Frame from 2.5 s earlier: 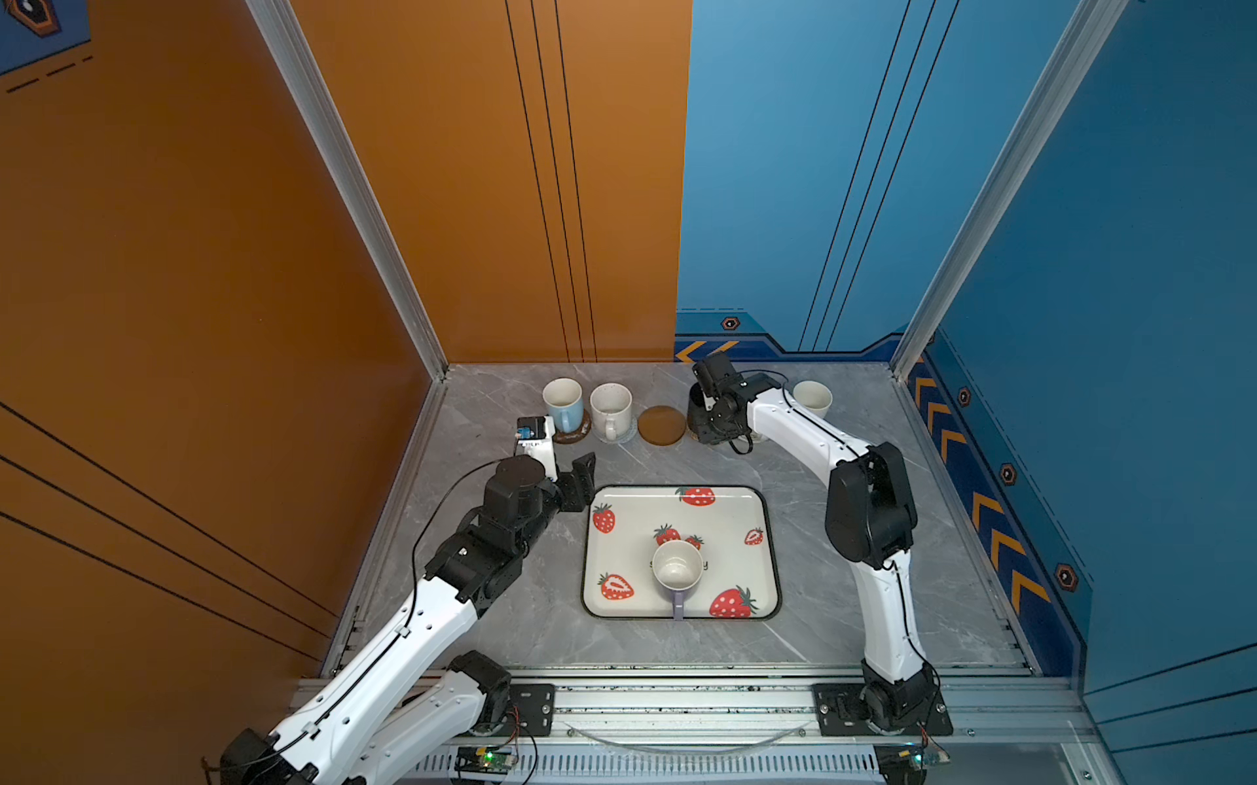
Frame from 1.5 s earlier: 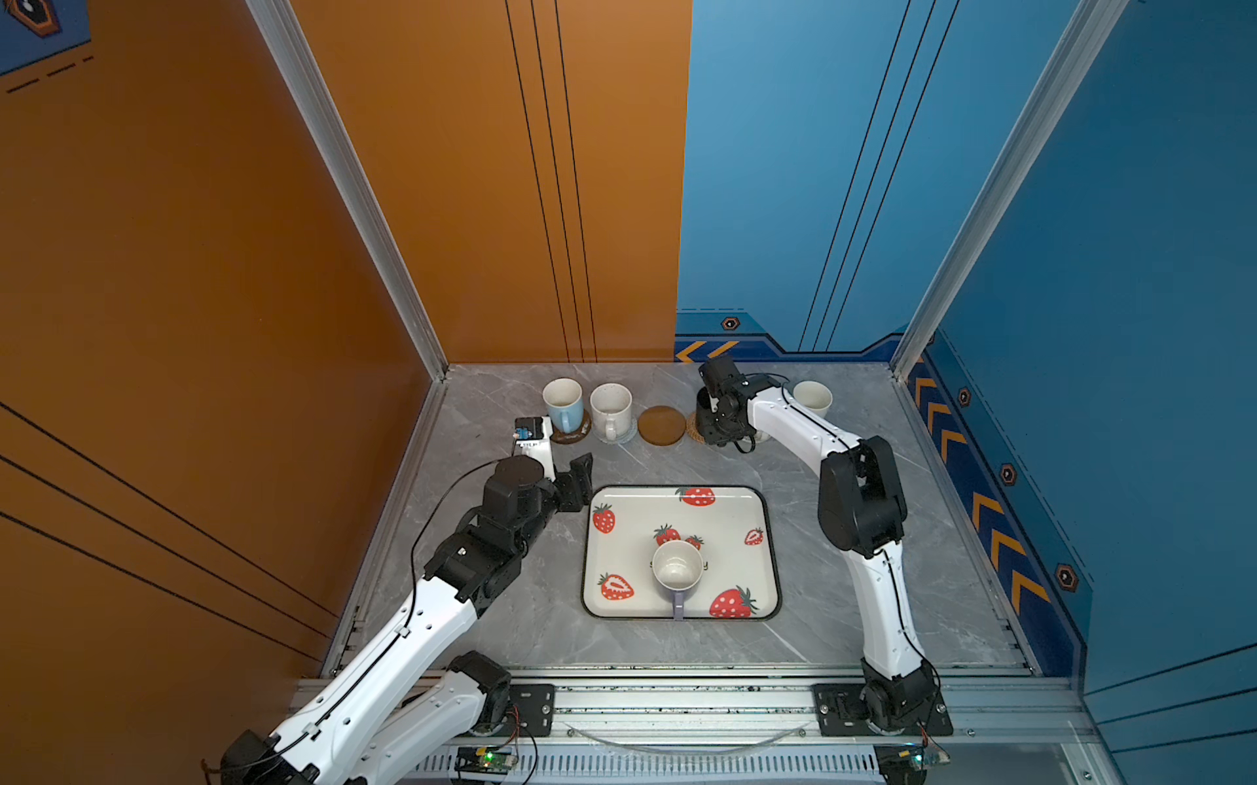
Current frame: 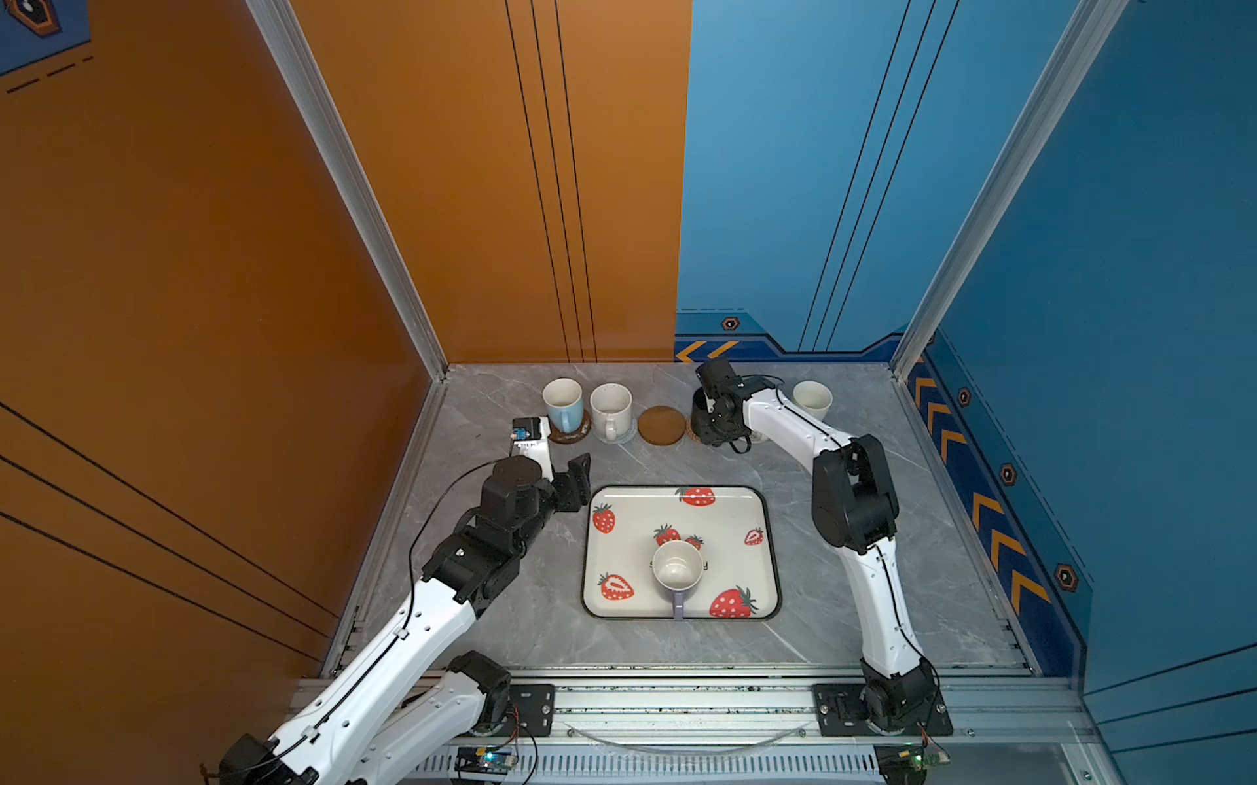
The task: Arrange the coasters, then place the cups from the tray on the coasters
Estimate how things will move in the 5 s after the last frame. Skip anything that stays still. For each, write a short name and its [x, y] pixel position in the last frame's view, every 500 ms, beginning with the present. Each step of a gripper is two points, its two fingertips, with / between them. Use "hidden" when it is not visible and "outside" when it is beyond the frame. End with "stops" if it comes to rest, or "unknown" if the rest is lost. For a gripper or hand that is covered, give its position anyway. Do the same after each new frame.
robot's left gripper: [551, 458]/[588, 457] [550, 459]/[587, 458] [550, 459]/[587, 458] [548, 460]/[585, 459] [546, 461]/[584, 460] [550, 469]/[586, 467] [556, 464]/[593, 462] [587, 453]/[627, 458] [616, 510]/[654, 523] [639, 570]/[675, 587] [643, 601]/[680, 617]
robot's right gripper: [711, 434]/[717, 434] [712, 434]/[718, 434] [706, 435]/[724, 432] [701, 437]/[733, 432] [701, 419]/[744, 414] [687, 385]/[737, 384] [685, 408]/[737, 408] [701, 401]/[754, 407] [716, 403]/[769, 412] stops

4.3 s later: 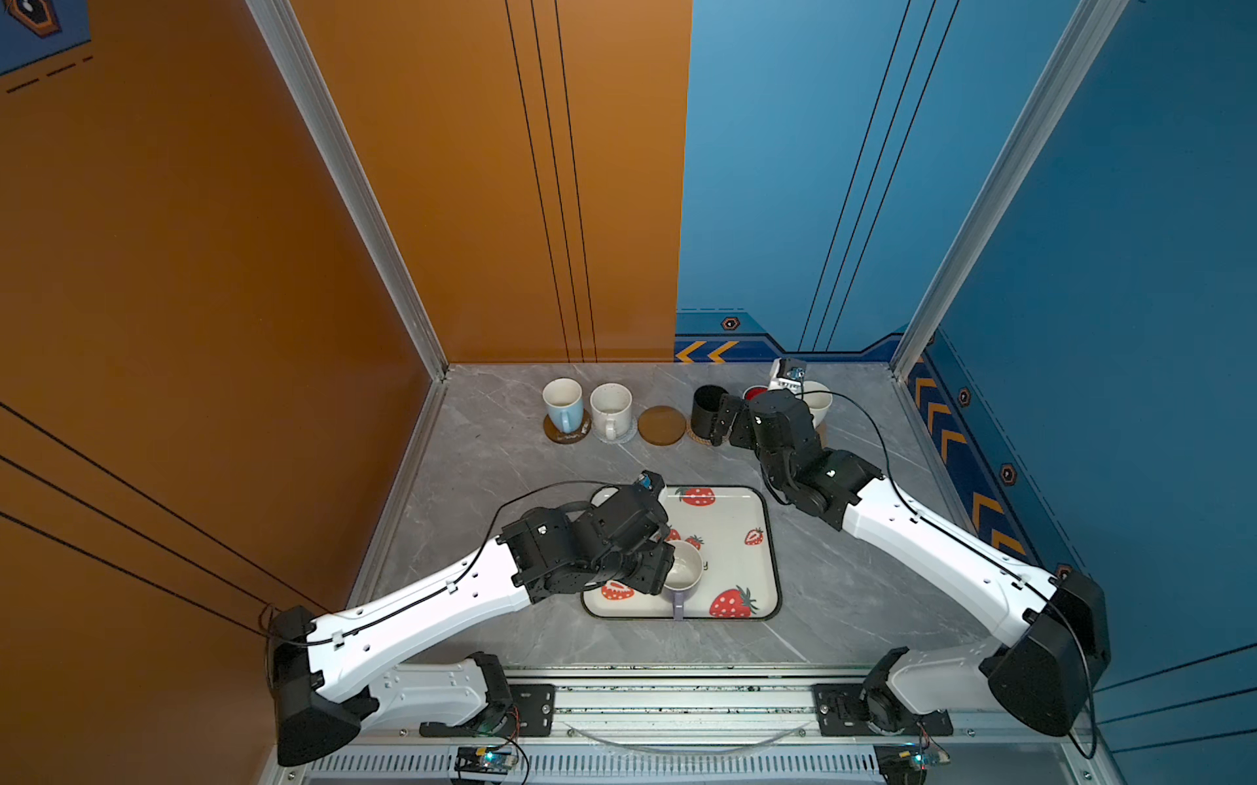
robot's left gripper: [636, 548]/[672, 564] [640, 594]/[677, 612] [649, 616]/[687, 632] [667, 622]/[704, 634] [662, 618]/[697, 628] [664, 613]/[697, 622] [662, 607]/[687, 613] [656, 604]/[677, 610] stops

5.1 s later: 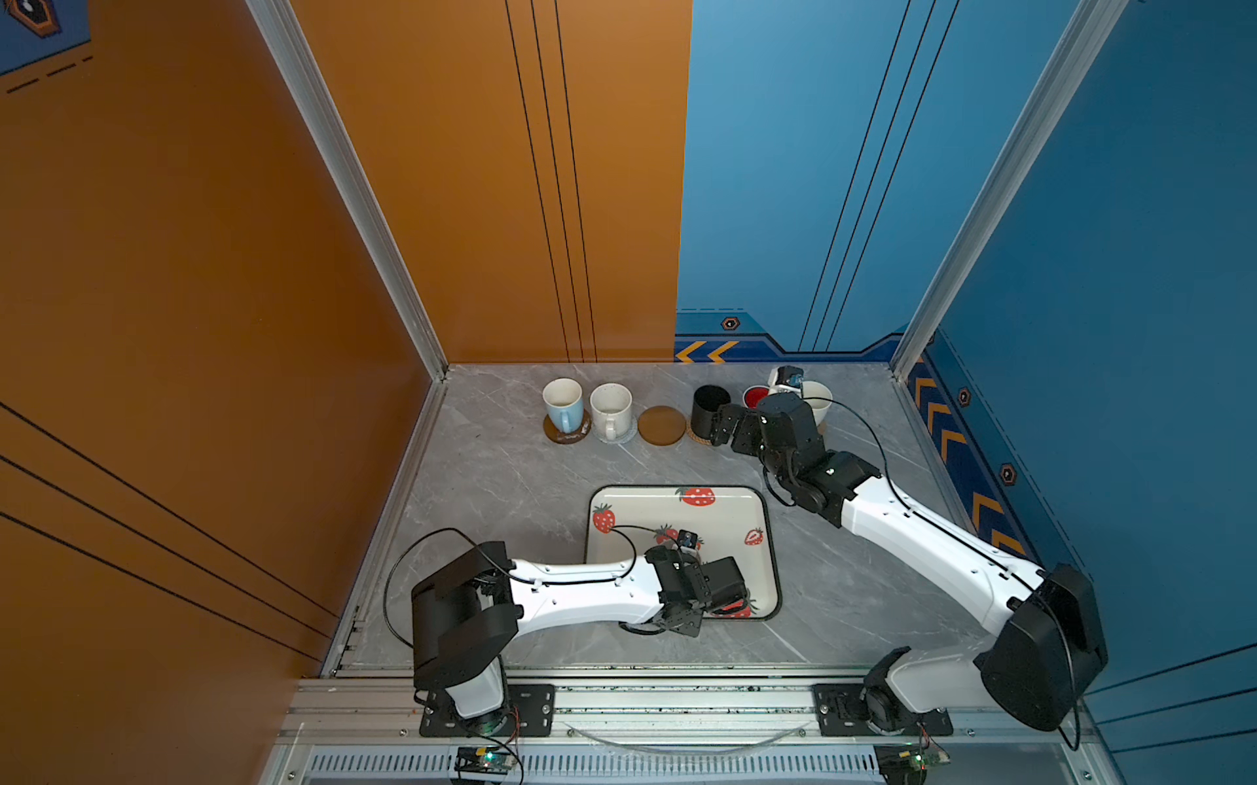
robot's left gripper: [662, 605]/[676, 610] [666, 604]/[673, 607] [665, 603]/[672, 606] [663, 592]/[671, 594] [652, 569]/[660, 571] [643, 537]/[650, 539] [642, 498]/[649, 500] [645, 463]/[652, 465] [653, 447]/[660, 448] stops
robot's right gripper: [723, 410]/[772, 421] [722, 410]/[771, 421] [723, 412]/[772, 423] [725, 413]/[773, 424] [727, 412]/[775, 423] [729, 415]/[777, 426] [738, 413]/[786, 426] [754, 415]/[801, 429] [767, 413]/[814, 430] [775, 416]/[821, 433] [783, 419]/[829, 439]

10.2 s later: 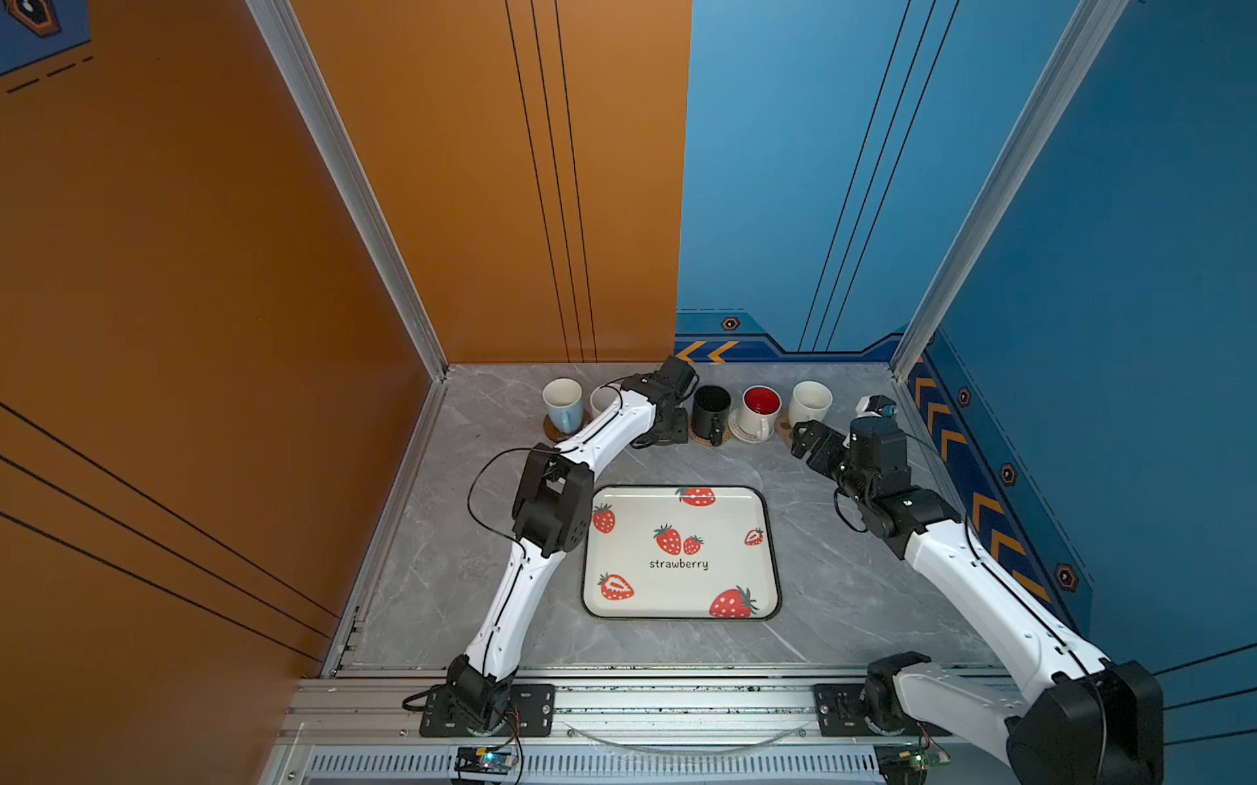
robot's left gripper: [653, 436]/[680, 436] [648, 430]/[689, 432] [655, 431]/[701, 438] [607, 425]/[660, 435] [513, 435]/[571, 438] [469, 464]/[523, 458] [470, 480]/[521, 473] [470, 481]/[519, 472] [486, 478]/[534, 474] stops
robot's right gripper: [798, 428]/[842, 450] [800, 425]/[843, 448] [791, 426]/[834, 447] [778, 417]/[826, 433] [787, 424]/[840, 432] [799, 446]/[853, 452] [818, 456]/[871, 463] [830, 466]/[881, 476] [826, 467]/[876, 477] [814, 465]/[861, 469] [817, 464]/[865, 470]

